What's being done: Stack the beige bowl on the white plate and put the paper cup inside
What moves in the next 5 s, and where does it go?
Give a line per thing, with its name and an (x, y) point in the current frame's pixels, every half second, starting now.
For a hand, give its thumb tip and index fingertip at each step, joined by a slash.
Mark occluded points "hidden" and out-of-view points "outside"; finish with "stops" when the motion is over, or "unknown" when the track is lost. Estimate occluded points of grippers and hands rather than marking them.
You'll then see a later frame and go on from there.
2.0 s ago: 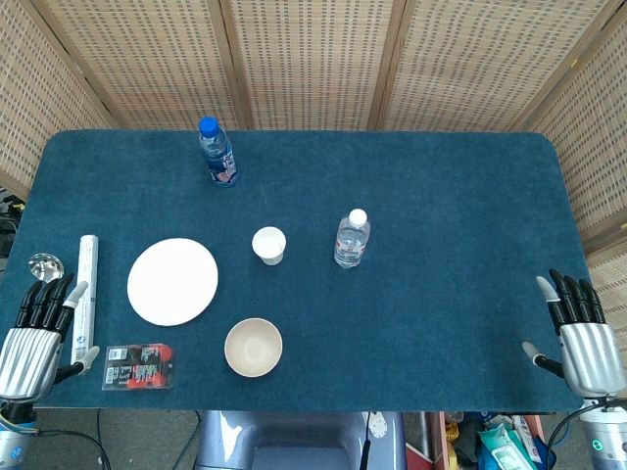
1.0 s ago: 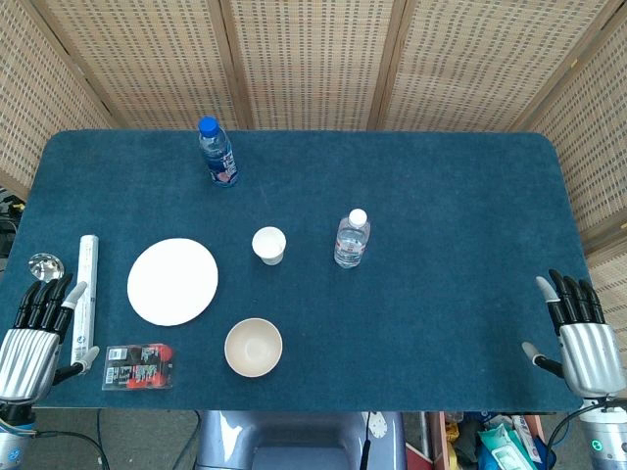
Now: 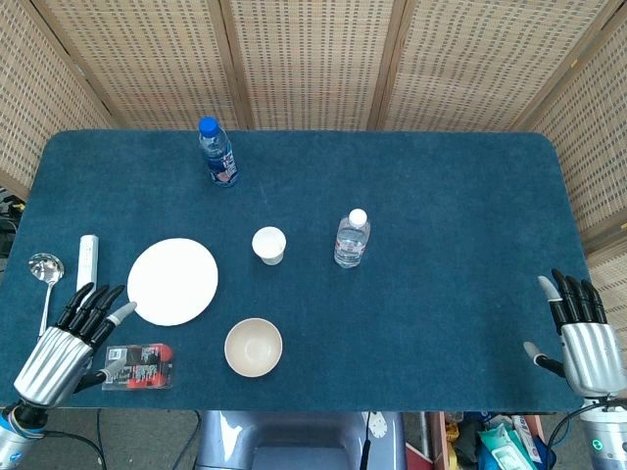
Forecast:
beige bowl: (253, 348) (253, 348) (253, 348) (253, 348) (253, 348) (256, 346) (248, 330) (235, 316) (174, 273) (163, 268) (163, 270)
left hand: (124, 360)/(135, 305) (161, 368)/(180, 327) (193, 366)/(216, 336) (210, 367)/(230, 341) (218, 367)/(236, 344) (227, 365)/(243, 344) (231, 359)/(245, 340) (214, 342)/(225, 320) (159, 303)/(167, 281) (148, 298)/(156, 275) (150, 300)/(158, 276)
right hand: (526, 344)/(540, 277) (529, 342)/(544, 276) (532, 341)/(550, 274) (537, 340)/(557, 273) (540, 340)/(562, 272) (542, 339)/(566, 272) (544, 339)/(569, 272) (544, 339)/(569, 272) (539, 341)/(562, 273) stops

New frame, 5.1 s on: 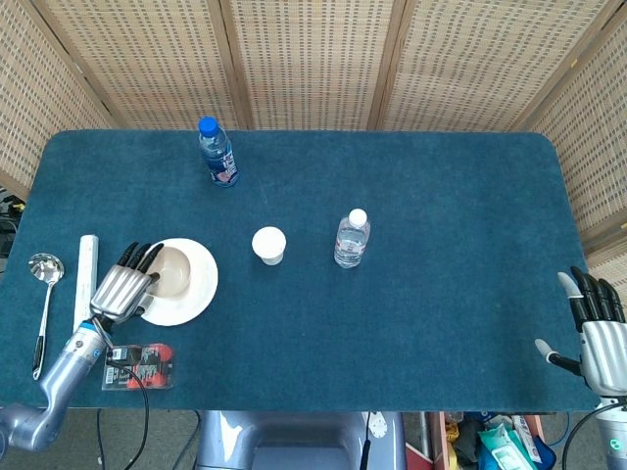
white paper cup: (268, 245) (268, 245) (268, 245) (268, 245) (268, 245) (268, 245) (265, 244) (260, 243) (236, 241) (169, 248) (144, 268)
left hand: (151, 301)/(159, 277) (154, 305)/(164, 269) (154, 297)/(173, 248) (185, 282)/(209, 235) (225, 270)/(245, 234) (247, 262)/(264, 234) (251, 260)/(266, 235) (248, 260)/(263, 235) (222, 262)/(235, 237) (154, 276)/(164, 246) (132, 292)/(141, 262)
right hand: (537, 341)/(559, 273) (536, 341)/(558, 274) (535, 341)/(557, 274) (538, 339)/(562, 272) (546, 337)/(573, 269) (553, 334)/(584, 267) (557, 333)/(589, 266) (558, 333)/(591, 266) (556, 334)/(589, 267) (553, 336)/(586, 268) (551, 337)/(583, 269)

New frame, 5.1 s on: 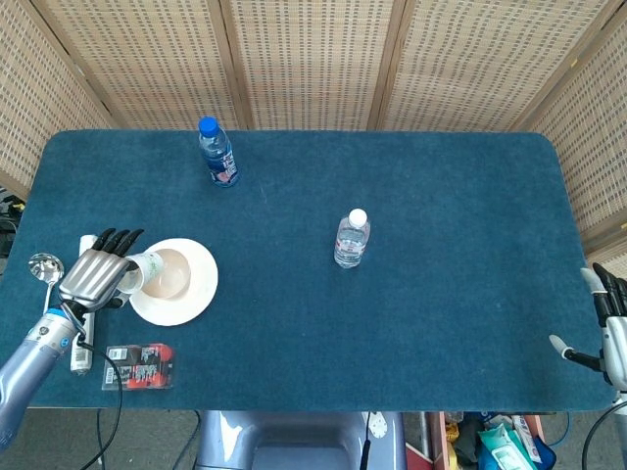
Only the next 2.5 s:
white paper cup: (139, 272) (150, 275) (159, 278) (161, 276) stops
left hand: (127, 296)/(136, 265) (139, 297)/(149, 267) (148, 299)/(159, 268) (152, 297)/(164, 264) (157, 294)/(168, 257) (155, 274)/(166, 204)

